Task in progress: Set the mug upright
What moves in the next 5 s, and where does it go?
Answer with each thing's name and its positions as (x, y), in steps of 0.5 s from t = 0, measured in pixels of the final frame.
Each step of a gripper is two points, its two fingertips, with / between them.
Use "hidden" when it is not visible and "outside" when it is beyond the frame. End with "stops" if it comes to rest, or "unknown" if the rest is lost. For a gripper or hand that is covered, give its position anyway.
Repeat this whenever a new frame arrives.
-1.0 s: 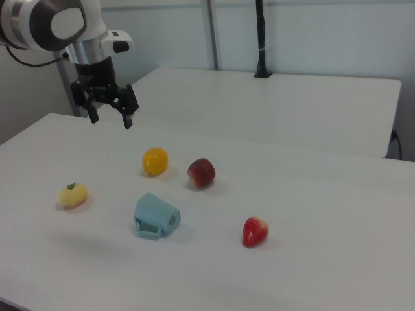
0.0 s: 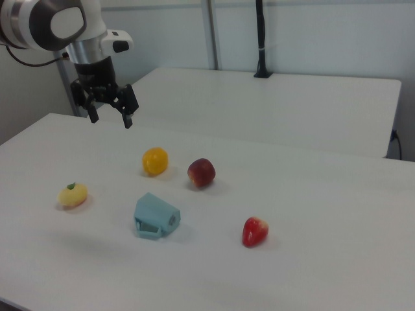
light blue mug: (157, 216) (157, 216) (157, 216) (157, 216) (157, 216) (158, 218) (159, 219) (157, 218) (150, 212) (136, 194) (139, 195)
gripper: (129, 127)/(98, 122) (128, 127)/(98, 123) (118, 135)/(96, 135) (126, 154)/(111, 156) (136, 175)/(122, 179) (145, 195)/(131, 200) (165, 206)/(152, 213) (167, 214)/(160, 218) (163, 212)/(161, 212) (150, 194)/(148, 194) (162, 197)/(160, 197)

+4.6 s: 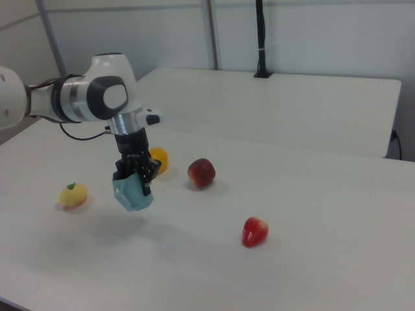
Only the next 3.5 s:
light blue mug: (133, 190) (141, 196) (150, 202) (156, 206) stops
gripper: (148, 194)/(146, 194) (166, 201)/(164, 200) (173, 213)/(167, 212) (182, 203)/(154, 198) (154, 150)/(126, 144) (102, 126)/(75, 118) (116, 122)/(88, 114) (130, 118)/(99, 112)

